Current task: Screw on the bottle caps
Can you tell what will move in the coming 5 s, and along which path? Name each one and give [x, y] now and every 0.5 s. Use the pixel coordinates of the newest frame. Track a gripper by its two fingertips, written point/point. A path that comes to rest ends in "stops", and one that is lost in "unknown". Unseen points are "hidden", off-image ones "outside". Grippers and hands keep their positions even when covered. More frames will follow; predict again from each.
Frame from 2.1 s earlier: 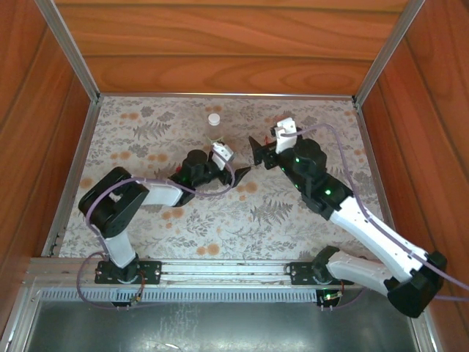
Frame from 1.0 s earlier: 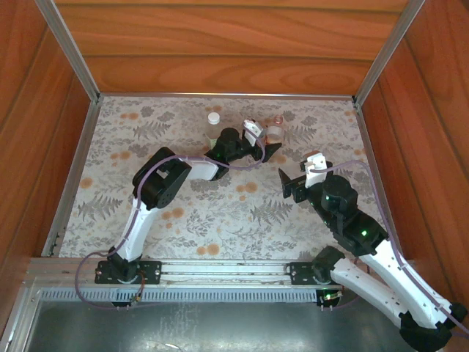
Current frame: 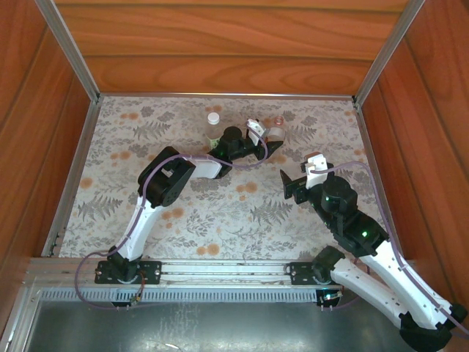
clear bottle with red label: [276, 135] [265, 146] [247, 161] [216, 171] [180, 161] [165, 156] [156, 155] [151, 154] [152, 155] [159, 156] [177, 159]
robot's left gripper: [275, 131]/[283, 143] [265, 143]/[272, 155] [246, 159]/[253, 172] [216, 169]/[225, 181] [178, 159]/[192, 168] [150, 152]/[167, 156] [148, 153]/[165, 157] [148, 154]/[165, 157] [148, 154]/[165, 158] [154, 156]/[171, 161] [165, 156]/[180, 163]
robot's right gripper: [282, 171]/[311, 161] [280, 171]/[308, 161] [269, 169]/[297, 158] [241, 173]/[263, 159] [211, 174]/[229, 159] [185, 177]/[197, 165] [177, 172]/[187, 163] [175, 173]/[182, 166] [175, 174]/[179, 168] [186, 180]/[191, 174] [207, 188]/[212, 182]

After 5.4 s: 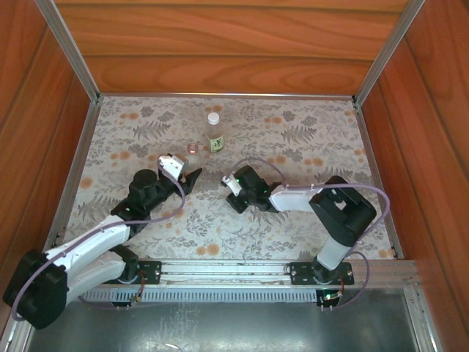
clear bottle with red label: [191, 161] [213, 168] [223, 175] [225, 179] stops
robot's left gripper: [188, 159]/[201, 169] [214, 163]/[223, 175] [227, 171]/[235, 183] [227, 174]/[234, 187] stops
robot's right gripper: [227, 200]/[233, 194] [249, 208]/[257, 203] [252, 206]/[261, 202] [250, 207]/[266, 200] [248, 196]/[265, 189] [253, 205]/[266, 199] [253, 207]/[262, 202] [254, 207]/[261, 204] [256, 206]/[262, 203] [252, 184]/[260, 181] [250, 167]/[258, 162]

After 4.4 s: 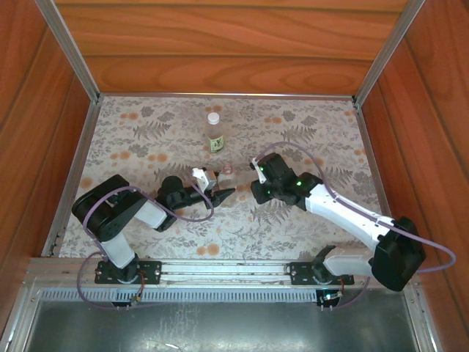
robot's right gripper: [253, 189]/[260, 185] [252, 170]/[260, 165] [238, 159]/[246, 153] [229, 165]/[236, 158] [226, 168]/[233, 161] [226, 171]/[233, 164] [225, 169]/[231, 163] [225, 169]/[232, 162] [225, 169]/[233, 162] [224, 169]/[233, 160] [222, 170]/[237, 157]

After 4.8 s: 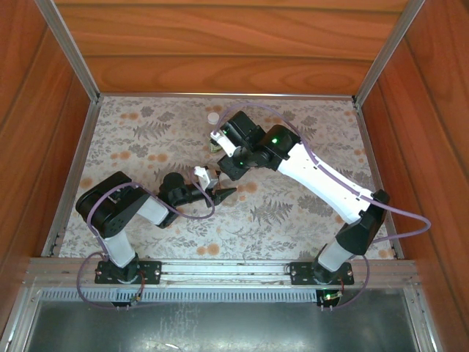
robot's right gripper: [223, 170]/[235, 158] [221, 166]/[236, 153] [227, 163]/[234, 157] [228, 163]/[233, 159] [230, 165]/[235, 162] [230, 162]/[236, 158] [229, 161]/[235, 157] stops

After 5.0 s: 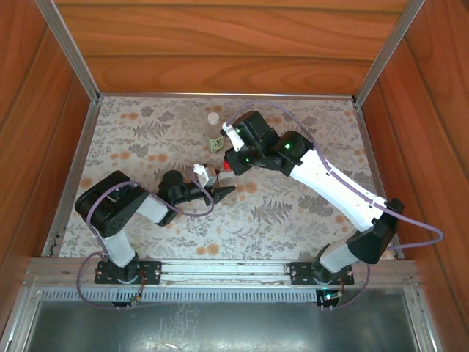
robot's right gripper: [226, 159]/[234, 154] [228, 156]/[234, 153] [228, 159]/[234, 156] [228, 160]/[234, 157] [228, 161]/[233, 158] [228, 162]/[232, 160] [230, 167]/[234, 165] [227, 163]/[233, 161] [227, 159]/[232, 157] [229, 157]/[233, 155] [230, 155]/[234, 153]

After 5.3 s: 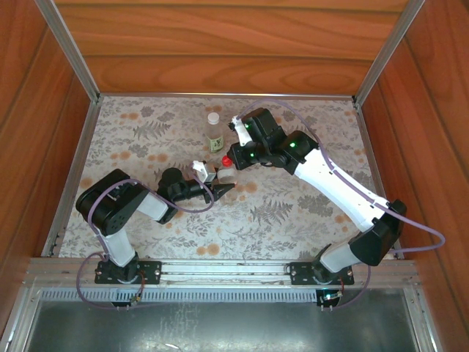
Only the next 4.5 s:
robot's right gripper: [229, 155]/[234, 153] [226, 156]/[235, 152] [226, 156]/[233, 154] [227, 156]/[233, 154] [226, 156]/[234, 154] [222, 159]/[236, 150] [219, 170]/[232, 154] [221, 168]/[230, 156] [223, 166]/[229, 157] [224, 164]/[230, 156]

